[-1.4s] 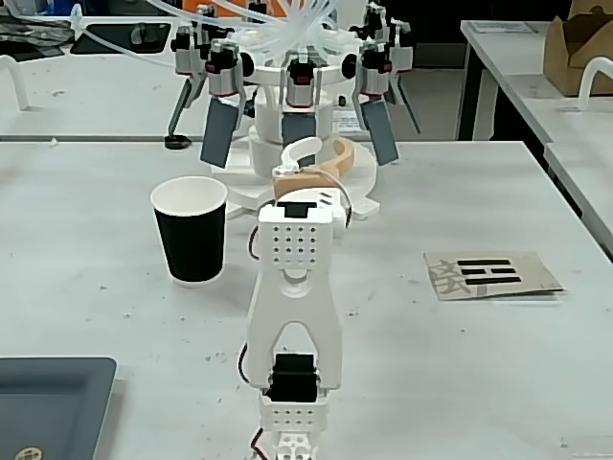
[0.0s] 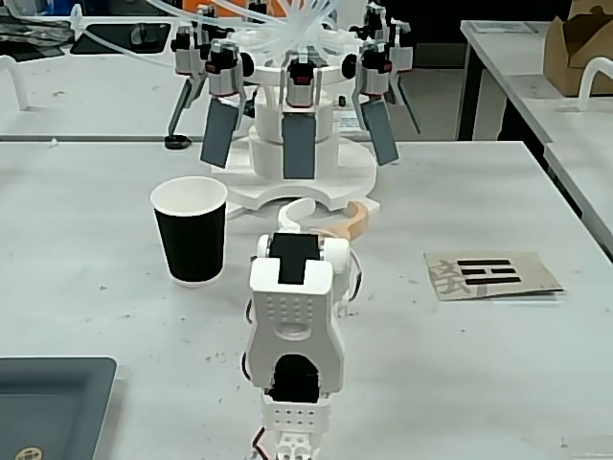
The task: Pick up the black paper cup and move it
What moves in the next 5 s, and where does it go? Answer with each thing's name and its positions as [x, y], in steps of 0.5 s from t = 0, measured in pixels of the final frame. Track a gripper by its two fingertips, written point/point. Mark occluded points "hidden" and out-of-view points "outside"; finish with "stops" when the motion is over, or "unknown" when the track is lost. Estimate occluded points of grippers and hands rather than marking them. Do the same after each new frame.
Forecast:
robot gripper: [311, 203]/[351, 205] [266, 212]/[342, 209] [221, 220]/[333, 212] [176, 248]/[300, 230] [154, 240]/[275, 214] [139, 229]/[257, 201] [128, 227]/[242, 198] [116, 224]/[229, 194] [132, 219]/[224, 195] [155, 213]/[222, 196] [165, 207]/[226, 193]

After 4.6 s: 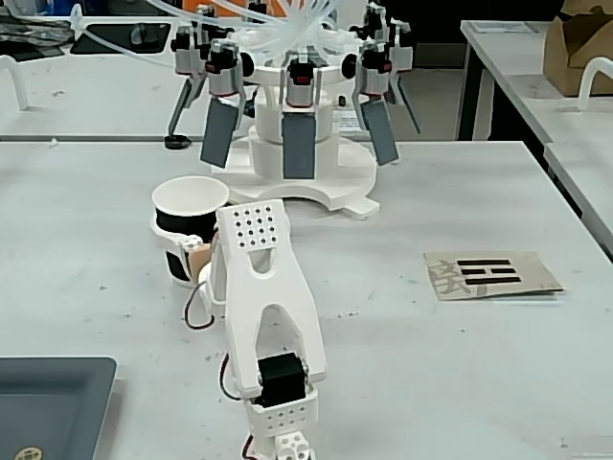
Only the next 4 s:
black paper cup: [193, 230] [199, 225] [206, 220] [217, 213] [241, 213] [269, 215] [290, 209] [297, 192] [301, 179]
robot gripper: [160, 212]/[221, 196] [167, 206]/[227, 192] [173, 200]/[233, 188] [185, 194]/[244, 182] [209, 194]/[271, 184] [238, 195]/[299, 188] [262, 187]/[319, 184] [271, 170]/[324, 169] [278, 158]/[328, 157]

